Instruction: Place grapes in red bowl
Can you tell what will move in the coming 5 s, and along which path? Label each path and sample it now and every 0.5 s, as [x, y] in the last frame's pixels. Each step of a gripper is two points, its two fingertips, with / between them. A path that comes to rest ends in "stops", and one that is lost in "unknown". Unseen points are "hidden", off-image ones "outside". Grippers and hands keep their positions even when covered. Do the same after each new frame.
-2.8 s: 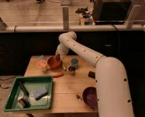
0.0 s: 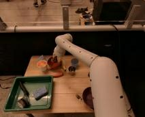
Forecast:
robot's right gripper: [58, 62]/[52, 56] [60, 64]/[50, 54] stops

